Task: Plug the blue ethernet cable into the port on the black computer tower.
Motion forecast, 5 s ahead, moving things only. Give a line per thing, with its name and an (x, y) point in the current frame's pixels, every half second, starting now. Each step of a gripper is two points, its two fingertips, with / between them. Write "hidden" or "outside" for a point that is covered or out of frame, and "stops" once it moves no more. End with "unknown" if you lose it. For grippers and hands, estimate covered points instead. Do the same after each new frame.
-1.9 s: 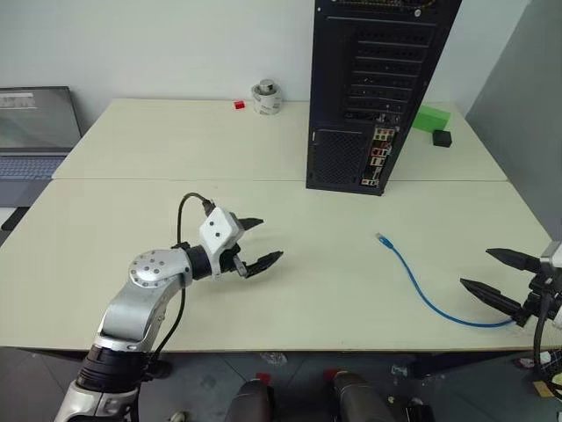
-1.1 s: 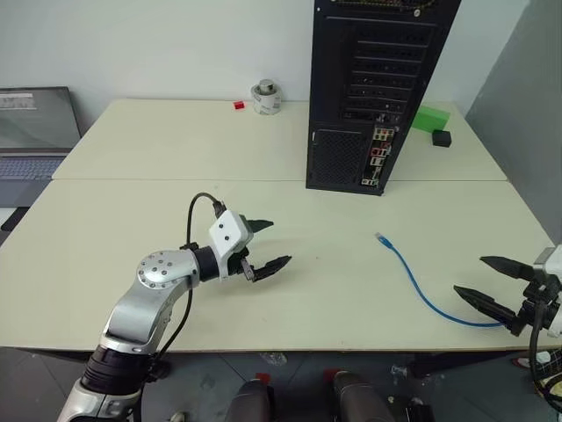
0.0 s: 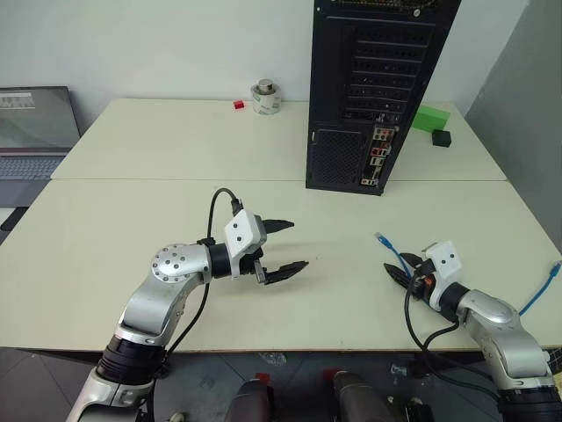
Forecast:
blue ethernet cable: (465, 323) (460, 318) (430, 301) (427, 304) (427, 304) (421, 310) (421, 305) (422, 300) (410, 327) (406, 331) (403, 323)
left gripper: (294, 224)/(309, 262) (297, 232)/(310, 269) (304, 243)/(309, 281) (310, 252)/(311, 275) (313, 261)/(313, 268) (313, 262)/(313, 270) (322, 250)/(321, 258) (323, 242)/(322, 252) (323, 245)/(321, 251) (320, 246)/(319, 250) (317, 237)/(316, 241)
right gripper: (399, 254)/(384, 264) (383, 255)/(381, 258) (347, 261)/(346, 266) (340, 266)/(339, 270) (338, 266)/(337, 270) (358, 251)/(354, 280) (341, 238)/(328, 265) (329, 237)/(319, 256) (323, 242)/(321, 249) (340, 234)/(335, 244) (342, 231)/(333, 245)

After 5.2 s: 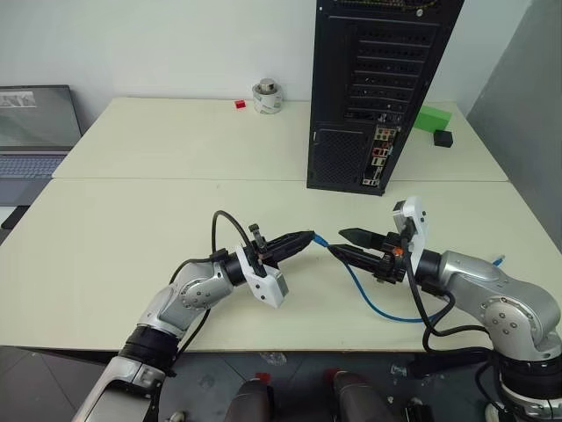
left gripper: (315, 232)/(314, 236) (308, 228)/(309, 239) (301, 224)/(304, 244) (275, 224)/(283, 254) (246, 230)/(260, 268) (253, 234)/(265, 272) (275, 236)/(284, 274) (296, 245)/(299, 285) (301, 263)/(301, 280) (303, 268)/(302, 276) (305, 259)/(304, 267)
right gripper: (338, 232)/(328, 246) (341, 237)/(333, 247) (343, 241)/(340, 246) (336, 246)/(328, 261) (313, 254)/(298, 283) (303, 257)/(293, 277) (311, 263)/(308, 269) (310, 270)/(307, 277) (309, 270)/(307, 277) (308, 267)/(306, 280) (313, 256)/(306, 275)

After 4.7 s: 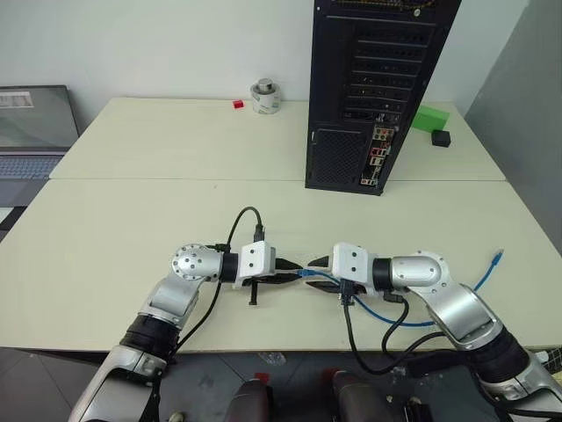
blue ethernet cable: (408, 324) (410, 312) (411, 302) (409, 301) (408, 302) (413, 302) (423, 287) (429, 271) (422, 266) stops
left gripper: (303, 268)/(302, 276) (307, 252)/(305, 261) (310, 240)/(308, 249) (309, 238)/(308, 248) (309, 237)/(307, 247) (288, 208)/(305, 234) (294, 193)/(319, 225) (304, 188)/(329, 217) (296, 184)/(321, 215) stops
right gripper: (307, 265)/(305, 282) (316, 250)/(308, 271) (322, 239)/(310, 260) (313, 239)/(309, 248) (313, 240)/(310, 246) (331, 226)/(330, 230) (360, 190)/(358, 194) (381, 160)/(376, 163) (378, 156)/(372, 157) stops

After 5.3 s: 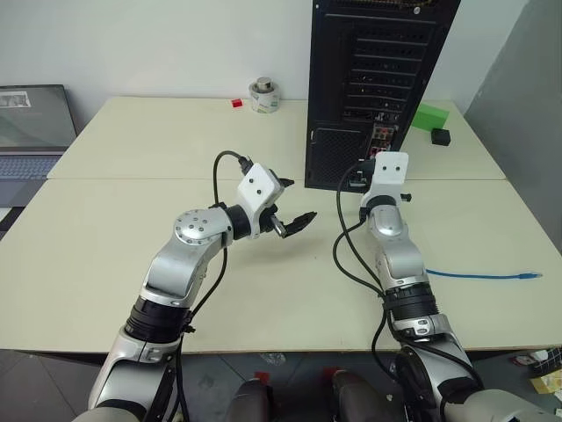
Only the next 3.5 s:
blue ethernet cable: (421, 268) (421, 265) (420, 265) (418, 264) (414, 262) (404, 258) (400, 256) (407, 258)
left gripper: (294, 182)/(317, 213) (294, 182)/(317, 213) (294, 182)/(316, 213) (292, 183)/(315, 213) (289, 183)/(312, 213) (276, 178)/(302, 205) (273, 177)/(300, 203) (273, 175)/(299, 201)
right gripper: (375, 157)/(370, 159) (378, 150)/(373, 152) (376, 154)/(371, 155) (375, 151)/(370, 153) (373, 148)/(368, 150) (367, 146)/(361, 148) (367, 146)/(353, 147) (382, 163)/(347, 163)

